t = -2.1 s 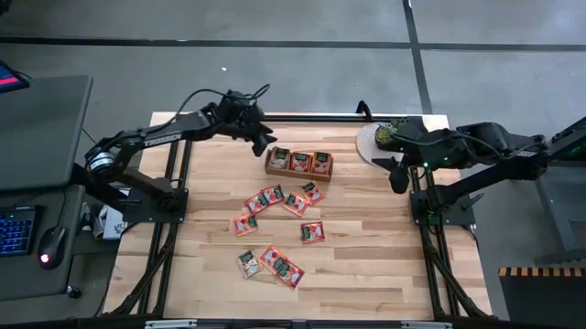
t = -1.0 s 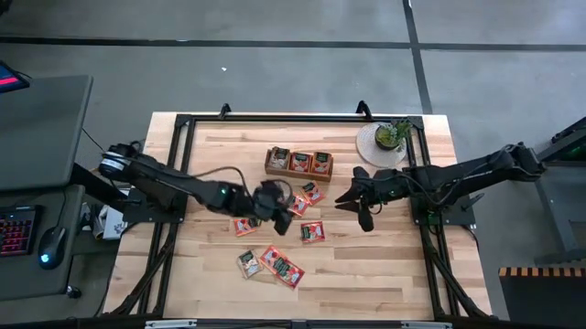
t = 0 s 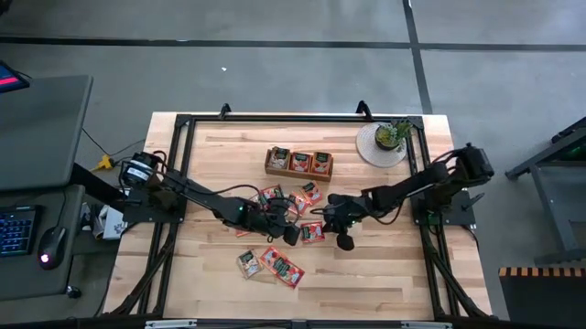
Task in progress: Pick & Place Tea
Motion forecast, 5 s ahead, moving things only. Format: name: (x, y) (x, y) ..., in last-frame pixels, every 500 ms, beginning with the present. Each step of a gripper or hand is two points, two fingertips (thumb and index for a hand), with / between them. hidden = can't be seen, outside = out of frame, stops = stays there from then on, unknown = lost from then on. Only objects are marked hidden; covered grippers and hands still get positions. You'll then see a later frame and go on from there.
red tea packet: (312, 232) (312, 232) (312, 230) (312, 229) (312, 229) (312, 226) (303, 207) (291, 148) (287, 148) (291, 153) (295, 157)
robot's left gripper: (293, 226)/(300, 230) (295, 232)/(302, 236) (303, 231)/(310, 233) (306, 227)/(313, 228) (306, 229)/(307, 229) (307, 228)/(307, 228) (300, 207)/(300, 207) (284, 146)/(284, 146) (283, 143)/(283, 143) (292, 143)/(292, 143) (294, 150)/(294, 150)
robot's right gripper: (322, 233)/(322, 233) (322, 235)/(322, 235) (321, 232)/(321, 232) (321, 232)/(321, 232) (321, 232)/(321, 232) (320, 230)/(320, 230) (342, 197)/(342, 197) (346, 176)/(346, 176) (349, 147)/(349, 147) stops

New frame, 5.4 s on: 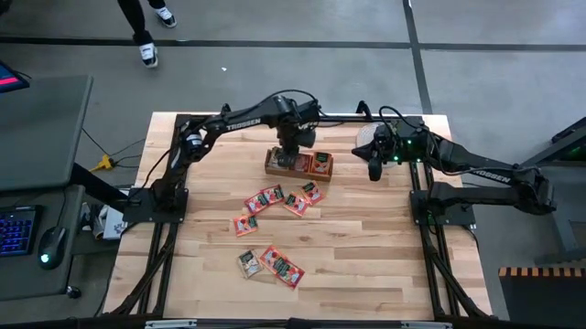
hand on the left: outside outside (101, 8)/(102, 15) (124, 34)/(125, 41) (140, 63)/(141, 70) (142, 76)/(142, 84) (142, 73)/(140, 80) outside outside (59, 44)/(54, 55) (59, 20)/(54, 29)
robot's left gripper: (295, 155)/(295, 155) (296, 156)/(296, 156) (296, 153)/(296, 153) (294, 153)/(294, 154) (294, 148)/(293, 154) (294, 139)/(295, 145) (278, 137)/(279, 140) (252, 162)/(252, 163) (249, 229)/(249, 229) (248, 240)/(248, 240) (251, 246)/(252, 246)
robot's right gripper: (351, 152)/(351, 152) (351, 153)/(351, 153) (351, 153)/(351, 153) (351, 153)/(351, 153) (351, 156)/(351, 156) (348, 156)/(348, 156) (342, 162)/(342, 162) (336, 174)/(336, 174) (327, 197)/(327, 197) (302, 234)/(302, 234) (297, 258)/(297, 258)

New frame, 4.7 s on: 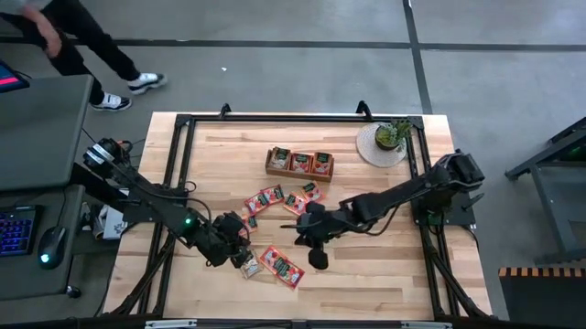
red tea packet: (289, 273) (289, 273) (289, 273) (289, 273) (288, 273) (284, 273) (280, 267) (279, 262) (280, 263) (281, 267) (283, 270)
orange tea packet: (273, 260) (273, 260) (273, 260) (273, 260) (273, 259) (271, 257) (268, 251) stops
hand on the left: (59, 44)/(54, 55) (59, 4)/(54, 11) outside outside outside outside outside outside outside outside outside
robot's left gripper: (251, 244)/(251, 244) (253, 249)/(253, 249) (265, 261)/(265, 261) (267, 267)/(267, 267) (268, 270)/(268, 270) (267, 270)/(267, 270) (265, 269)/(265, 269) (264, 271)/(264, 271) (272, 272)/(273, 272) (272, 266)/(279, 269) (270, 262)/(278, 266)
robot's right gripper: (296, 246)/(296, 246) (302, 273)/(302, 273) (296, 272)/(296, 272) (294, 277)/(294, 277) (296, 281)/(296, 281) (294, 277)/(294, 277) (289, 265)/(289, 265) (290, 261)/(290, 261) (291, 262)/(291, 262) (293, 269)/(293, 269) (294, 275)/(294, 275)

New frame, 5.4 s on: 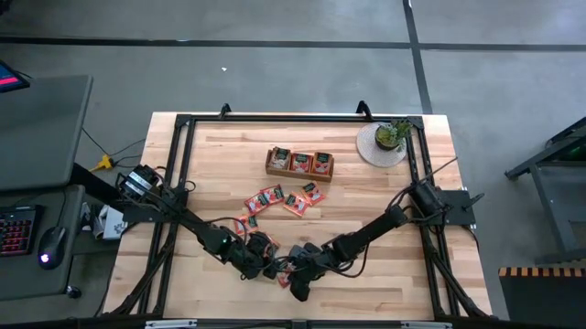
red tea packet: (284, 273) (282, 271) (281, 270) (284, 266) (293, 258) (304, 222) (297, 170) (295, 149) (299, 152) (301, 158) (301, 161)
robot's left gripper: (269, 264)/(277, 268) (270, 267)/(276, 270) (273, 268)/(273, 268) (273, 266)/(273, 266) (286, 256)/(286, 256) (297, 219)/(297, 219) (298, 170)/(298, 170) (291, 144)/(291, 144) (298, 145)/(298, 145) (298, 152)/(298, 152) (298, 155)/(298, 155)
robot's right gripper: (291, 276)/(291, 276) (284, 268)/(284, 268) (284, 270)/(284, 270) (297, 258)/(297, 258) (328, 237)/(328, 237) (347, 231)/(347, 231) (341, 211)/(341, 211) (336, 184)/(336, 184) (336, 170)/(336, 170) stops

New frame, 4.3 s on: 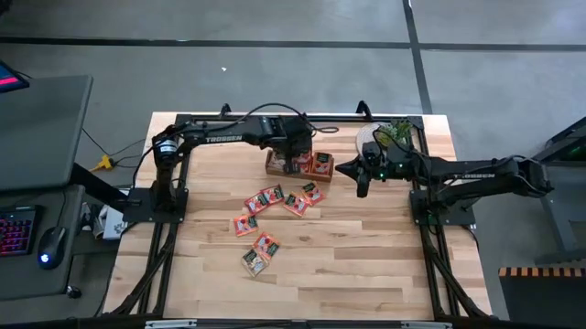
robot's left gripper: (300, 149)/(300, 149) (299, 152)/(299, 152) (300, 156)/(300, 156) (300, 156)/(300, 160) (297, 151)/(299, 160) (292, 145)/(295, 154) (294, 156)/(298, 164) (297, 176)/(301, 184) (295, 183)/(299, 190) stops
robot's right gripper: (335, 167)/(335, 167) (334, 171)/(334, 171) (334, 172)/(334, 172) (334, 172)/(334, 172) (334, 173)/(334, 173) (334, 174)/(334, 174) (329, 181)/(329, 181) (321, 198)/(321, 198) stops

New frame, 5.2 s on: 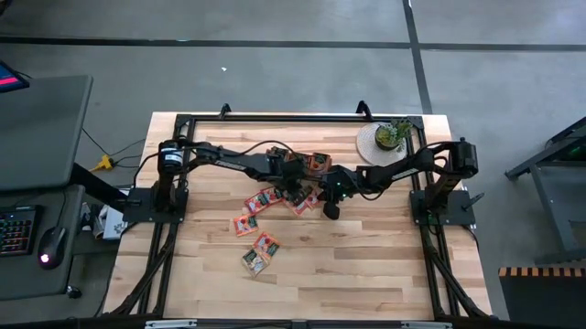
red-orange tea packet: (310, 196) (310, 198) (310, 203) (310, 205) (311, 207) (312, 207) (314, 202) (315, 184) (315, 165) hidden hidden
robot's left gripper: (295, 183)/(300, 189) (302, 190)/(307, 196) (301, 192)/(308, 198) (303, 198)/(310, 203) (304, 203)/(309, 207) (305, 205)/(306, 205) (307, 202)/(307, 202) (309, 179)/(309, 179) (314, 148)/(314, 148) (317, 152)/(317, 152) (315, 158)/(315, 158)
robot's right gripper: (318, 200)/(318, 200) (318, 201)/(318, 201) (317, 206)/(317, 206) (316, 207)/(316, 207) (315, 207)/(315, 207) (315, 206)/(315, 206) (314, 198)/(314, 198) (330, 182)/(330, 182) (338, 169)/(338, 169) stops

